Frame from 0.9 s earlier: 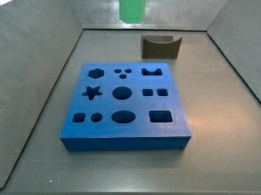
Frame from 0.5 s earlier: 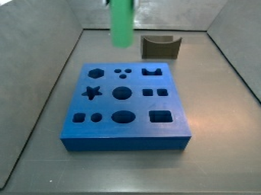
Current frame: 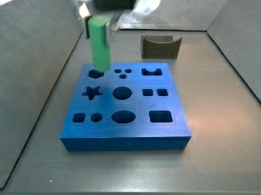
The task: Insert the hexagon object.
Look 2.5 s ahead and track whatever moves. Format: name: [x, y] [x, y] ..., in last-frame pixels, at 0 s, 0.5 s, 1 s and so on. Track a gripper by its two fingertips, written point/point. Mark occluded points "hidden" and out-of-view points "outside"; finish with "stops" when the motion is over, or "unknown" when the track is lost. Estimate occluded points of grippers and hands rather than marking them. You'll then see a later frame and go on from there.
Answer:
green hexagonal peg: [100, 44] [97, 46] [94, 53] [94, 59] [95, 69] [92, 75]
blue board with shaped holes: [126, 105] [126, 105] [126, 105] [126, 106] [127, 108] [124, 111]
robot gripper: [89, 39]/[108, 44] [87, 41]/[105, 47] [84, 48]/[101, 54] [84, 53]/[101, 59] [85, 64]/[101, 70] [83, 70]/[98, 77]

